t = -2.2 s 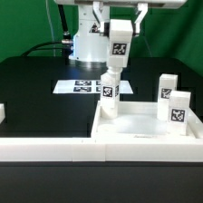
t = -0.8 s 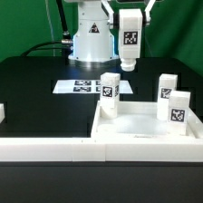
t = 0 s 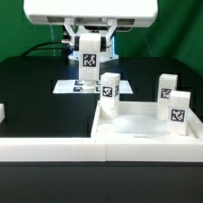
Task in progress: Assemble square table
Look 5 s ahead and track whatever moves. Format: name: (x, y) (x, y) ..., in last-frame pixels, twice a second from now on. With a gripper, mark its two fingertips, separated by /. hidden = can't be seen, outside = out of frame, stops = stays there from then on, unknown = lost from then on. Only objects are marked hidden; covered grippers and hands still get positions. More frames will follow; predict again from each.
white table leg with tags: (89, 61) (90, 69) (90, 77) (104, 87) (109, 99) (108, 104) (106, 106) stops
gripper: (81, 51)/(100, 51) (81, 55)/(100, 56) (79, 64)/(98, 65) (98, 75)/(117, 75) (99, 86)/(117, 86) (101, 94)/(119, 94) (97, 95)/(123, 96) (89, 95)/(130, 96) (89, 95)/(130, 96) (88, 92)/(128, 87) (93, 93)/(134, 85)

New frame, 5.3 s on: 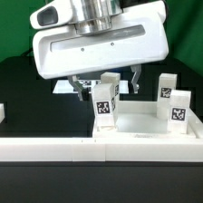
white table leg with tags: (105, 107) (105, 107) (108, 107) (112, 108) (113, 110) (113, 110) (113, 110) (111, 110) (106, 110) (112, 110) (114, 111)
gripper: (89, 100)/(129, 95) (93, 103)/(124, 99) (102, 102)/(118, 101) (109, 103)/(118, 105) (118, 104)/(120, 107) (109, 102)/(134, 104) (93, 102)/(134, 100) (86, 108)/(121, 105) (98, 107)/(115, 107) (107, 106)/(117, 109) (117, 106)/(121, 110)

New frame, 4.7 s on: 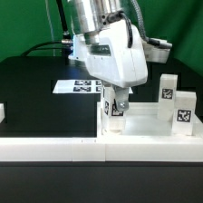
gripper: (115, 106)/(121, 109) (113, 106)/(127, 111) (104, 107)/(138, 109) (100, 109)/(142, 106) (106, 108)/(129, 108) (107, 107)/(123, 109) (112, 108)/(117, 112) (103, 106)/(127, 110) (97, 107)/(135, 107) (97, 107)/(130, 106) (101, 107)/(120, 106)

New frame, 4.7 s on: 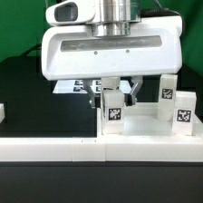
gripper: (103, 107)/(123, 106) (99, 106)/(117, 107) (99, 104)/(108, 107) (100, 104)/(103, 108) (103, 102)/(105, 111) (101, 101)/(124, 107) (90, 105)/(128, 107) (91, 106)/(132, 104) (98, 106)/(123, 104) (102, 104)/(119, 105) (102, 102)/(110, 106)

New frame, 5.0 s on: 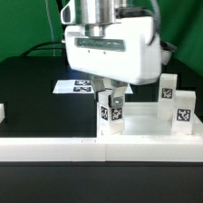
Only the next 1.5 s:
gripper: (102, 102)/(110, 106) (106, 101)/(108, 106) (113, 102)/(106, 107) (113, 101)/(105, 106)

